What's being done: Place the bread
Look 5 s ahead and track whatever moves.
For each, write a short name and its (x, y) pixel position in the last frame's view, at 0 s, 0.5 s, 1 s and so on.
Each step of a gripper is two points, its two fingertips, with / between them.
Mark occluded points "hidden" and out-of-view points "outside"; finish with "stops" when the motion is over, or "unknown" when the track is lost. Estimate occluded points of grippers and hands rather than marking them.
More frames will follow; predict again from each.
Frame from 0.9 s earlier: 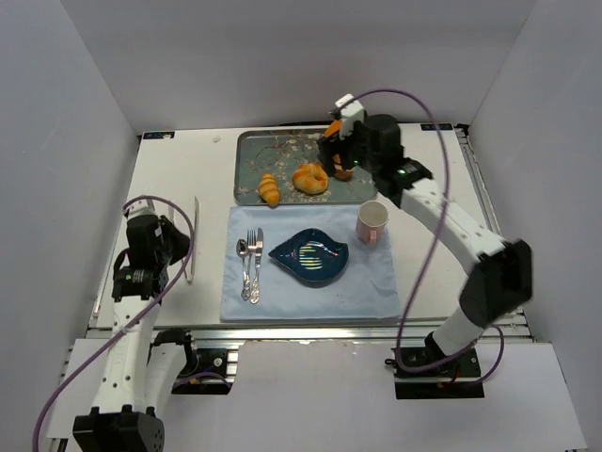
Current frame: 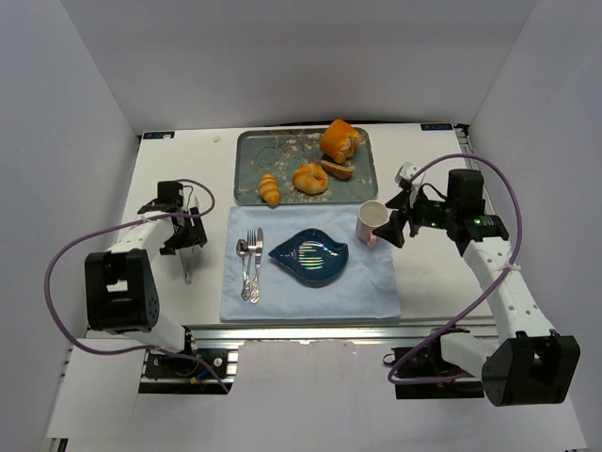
metal tongs: (186, 237) (185, 235) (198, 200) (247, 186) (281, 179) (301, 178) (314, 183) (318, 185) stops
robot's left gripper: (175, 252)/(200, 245) (185, 250)/(191, 248) (203, 223)/(203, 223) (260, 191)/(262, 190) (287, 193)/(292, 189) (300, 191)/(305, 187) (312, 194)/(317, 188) (313, 196)/(320, 188) (316, 194)/(322, 186) (318, 193)/(324, 185) (321, 194)/(324, 191)
robot's right gripper: (371, 231)/(384, 206) (384, 223)/(399, 201) (387, 219)/(403, 197) (387, 217)/(402, 195) (388, 219)/(405, 196) (390, 220)/(407, 199) (390, 222)/(407, 200) (390, 222)/(407, 200) (391, 225)/(407, 204) stops

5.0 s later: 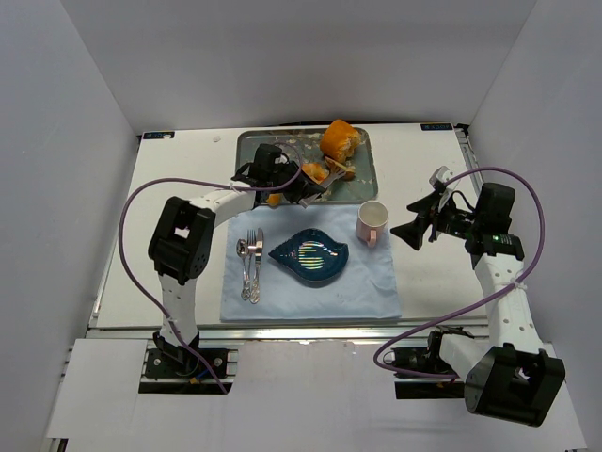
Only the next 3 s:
bread slice: (340, 168) (339, 157) (317, 204) (310, 239) (308, 245) stops
metal tongs: (322, 186) (315, 184) (286, 239) (278, 268) (273, 265) (261, 254) hidden
robot's left gripper: (321, 194)/(324, 191) (315, 192)/(318, 188) (283, 248)/(286, 245) (275, 283)/(278, 280) (268, 285)/(278, 278) (260, 267)/(264, 265) (204, 244)/(209, 243)
robot's right gripper: (391, 228)/(407, 207) (391, 229)/(407, 208) (392, 231)/(407, 208) (393, 234)/(408, 210) (393, 237)/(408, 213) (392, 240)/(407, 215) (362, 247)/(375, 220)

